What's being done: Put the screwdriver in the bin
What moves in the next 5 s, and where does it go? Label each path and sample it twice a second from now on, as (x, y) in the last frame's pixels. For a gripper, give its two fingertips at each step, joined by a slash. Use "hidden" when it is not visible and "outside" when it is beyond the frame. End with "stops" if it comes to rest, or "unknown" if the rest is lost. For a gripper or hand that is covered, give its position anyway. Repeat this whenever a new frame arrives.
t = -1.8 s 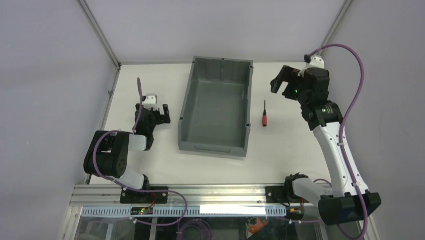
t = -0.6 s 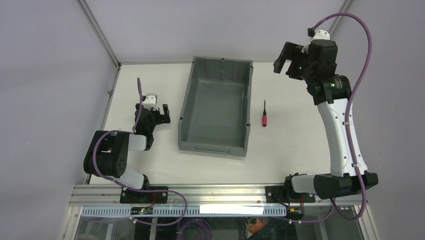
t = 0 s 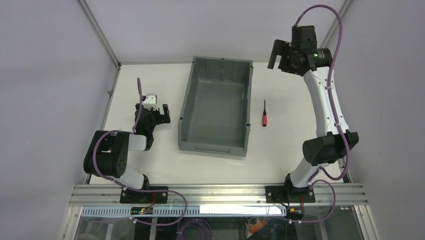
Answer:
red-handled screwdriver: (264, 115) (264, 115) (264, 115) (264, 115) (264, 115) (265, 113) (270, 103) (275, 94) (273, 81) (257, 71) (233, 76)
right gripper: (270, 68)/(297, 74) (264, 87)/(287, 92) (261, 104)/(280, 109) (260, 115)/(275, 118) (261, 119)/(270, 120) (263, 118)/(268, 119) (268, 109)/(274, 109) (273, 99)/(279, 100) (270, 88)/(276, 89) (253, 79)/(260, 79) (230, 83)/(236, 83)

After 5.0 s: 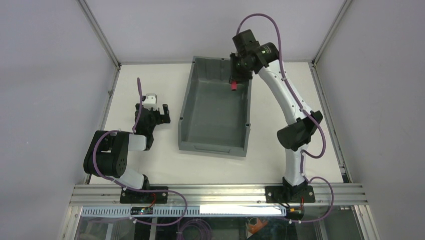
red-handled screwdriver: (234, 75) (224, 87) (219, 97) (219, 101) (218, 105) stops
right gripper: (230, 82)/(237, 82) (221, 93)/(228, 93) (216, 103)/(222, 103) (216, 106)/(222, 106) (215, 110)/(222, 110) (214, 109)/(222, 109) (214, 96)/(225, 97) (225, 77)/(242, 79) (249, 70)/(272, 74) (269, 74)/(295, 81) (275, 91)/(299, 98)

